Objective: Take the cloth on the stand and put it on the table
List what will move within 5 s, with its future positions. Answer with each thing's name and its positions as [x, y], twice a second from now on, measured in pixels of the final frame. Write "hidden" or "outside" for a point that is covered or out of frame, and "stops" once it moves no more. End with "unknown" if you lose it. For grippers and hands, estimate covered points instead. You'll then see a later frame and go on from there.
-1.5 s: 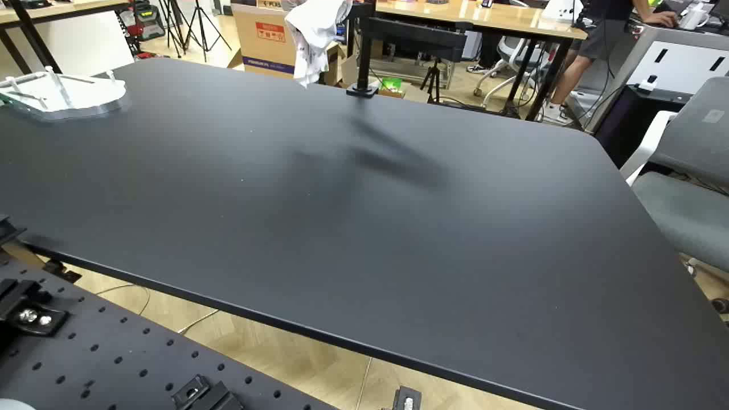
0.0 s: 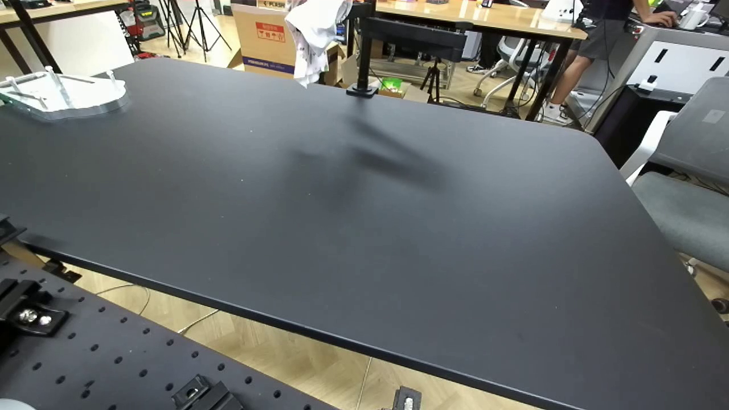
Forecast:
white patterned cloth: [316, 34] [316, 34] [316, 34] [315, 34] [314, 34] [314, 35] [313, 35] [321, 24] [329, 10] [365, 41] [391, 63]

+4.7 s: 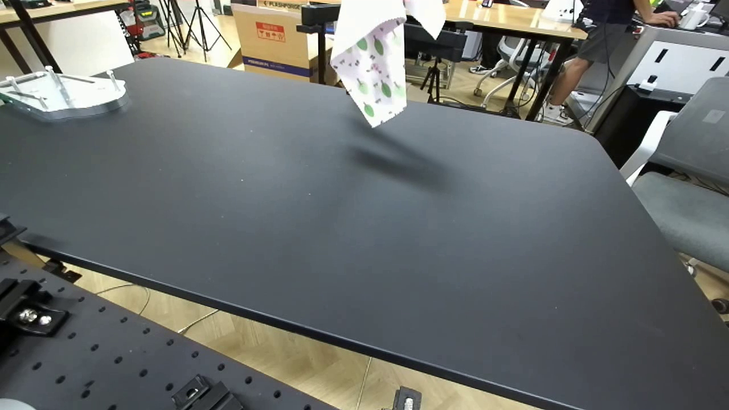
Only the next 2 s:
white patterned cloth: [377, 51] [398, 69] [401, 105] [403, 142] [404, 174]

